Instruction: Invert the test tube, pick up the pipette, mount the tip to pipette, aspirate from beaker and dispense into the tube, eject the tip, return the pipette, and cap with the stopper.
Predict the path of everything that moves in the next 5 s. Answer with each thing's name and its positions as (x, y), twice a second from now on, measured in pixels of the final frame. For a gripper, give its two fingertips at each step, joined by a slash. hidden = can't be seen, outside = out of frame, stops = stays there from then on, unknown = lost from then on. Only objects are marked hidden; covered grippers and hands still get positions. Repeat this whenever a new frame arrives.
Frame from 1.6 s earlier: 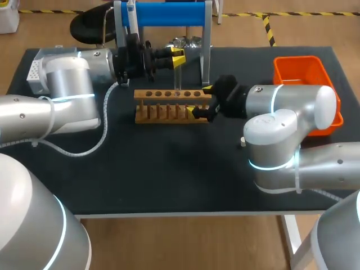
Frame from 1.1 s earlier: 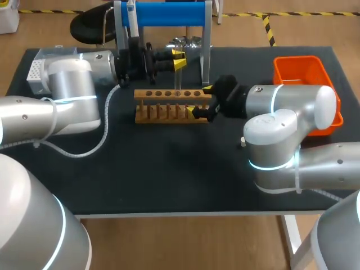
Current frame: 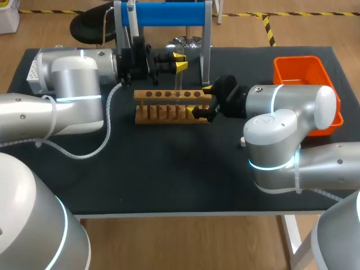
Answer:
clear glass test tube: (179, 74) (179, 76) (178, 79) (178, 82) (178, 84) (177, 85) stops
robot's left gripper: (186, 59)/(187, 63) (185, 62)/(187, 66) (185, 64)/(187, 68) (185, 65)/(186, 70) (184, 67)/(185, 72) (183, 69)/(185, 73) (183, 71)/(184, 75) (182, 69)/(185, 78) (170, 60)/(178, 76) (158, 60)/(167, 77) (139, 57)/(151, 72)

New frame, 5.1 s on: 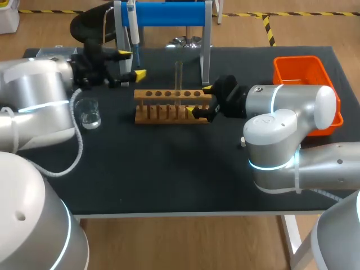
robot's left gripper: (129, 55)/(142, 70) (72, 64)/(92, 75) (50, 73)/(73, 78) (46, 73)/(71, 76) (45, 71)/(70, 74) (39, 66)/(64, 69) (39, 62)/(64, 65) (41, 60)/(65, 62) stops

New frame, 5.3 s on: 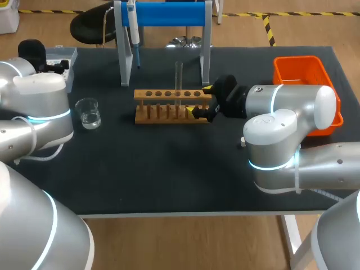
robot's left gripper: (42, 59)/(65, 61) (44, 59)/(63, 61) (48, 59)/(60, 61) (50, 60)/(62, 61) (51, 59)/(62, 60) (51, 59)/(60, 61) (52, 60)/(60, 61) (55, 61)/(57, 61) (54, 58)/(56, 59) (53, 52)/(55, 52) (51, 45)/(53, 46)

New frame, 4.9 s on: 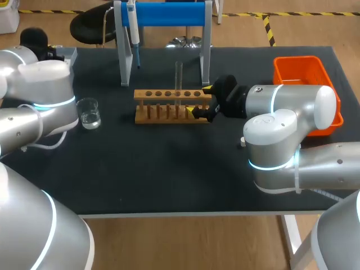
translucent blue pipette tip: hidden hidden (54, 50) (71, 52) (82, 57) (104, 63) (131, 70) (157, 76) (160, 78) (163, 80) (166, 83)
robot's left gripper: (51, 47)/(53, 48) (57, 40)/(59, 41) (52, 39)/(53, 40) (71, 39)/(73, 40) (90, 48)/(91, 49) (85, 47)/(86, 49) (131, 51)/(131, 53) (163, 65)/(163, 67) (170, 73)/(171, 74) stops
robot's right gripper: (187, 109)/(201, 92) (187, 109)/(201, 92) (187, 109)/(201, 92) (187, 109)/(201, 92) (187, 109)/(201, 92) (187, 109)/(201, 92) (187, 109)/(201, 92) (187, 109)/(201, 92) (187, 109)/(201, 92) (191, 110)/(205, 92) (197, 111)/(205, 89)

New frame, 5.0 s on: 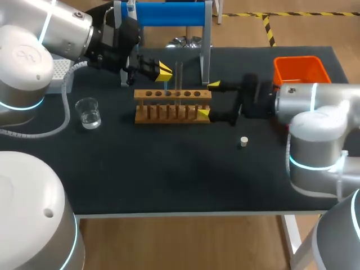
translucent blue pipette tip: (166, 83) (166, 83) (166, 83) (166, 83) (166, 83) (166, 83) (166, 83) (166, 83) (173, 86) (189, 92) (230, 102)
robot's left gripper: (171, 74)/(171, 76) (171, 74)/(172, 76) (171, 74)/(172, 76) (171, 74)/(172, 76) (172, 74)/(172, 76) (172, 74)/(172, 76) (172, 74)/(172, 76) (172, 74)/(172, 76) (171, 73)/(172, 77) (171, 65)/(173, 85) (171, 64)/(173, 86)
robot's right gripper: (197, 111)/(205, 89) (206, 109)/(208, 85) (196, 101)/(193, 81) (183, 100)/(177, 80) (171, 95)/(167, 80) (162, 94)/(160, 81) (158, 91)/(156, 80) (154, 89)/(153, 83) (154, 87)/(154, 85) (175, 93)/(175, 91) (219, 106)/(218, 104)

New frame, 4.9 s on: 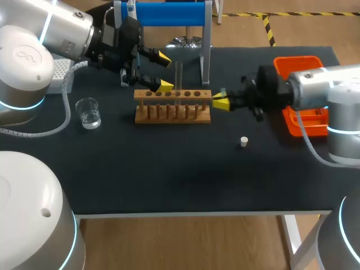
translucent blue pipette tip: (223, 101) (258, 107) (264, 110) stops
robot's left gripper: (171, 64)/(173, 86) (171, 64)/(173, 86) (171, 64)/(173, 86) (166, 58)/(170, 80) (123, 26)/(138, 44) (114, 17)/(136, 30) (112, 15)/(138, 23) (115, 15)/(143, 20) (117, 17)/(146, 20) (124, 17)/(140, 19) (128, 19)/(141, 20)
robot's right gripper: (211, 103)/(210, 101) (245, 108)/(245, 107) (253, 112)/(253, 110) stops

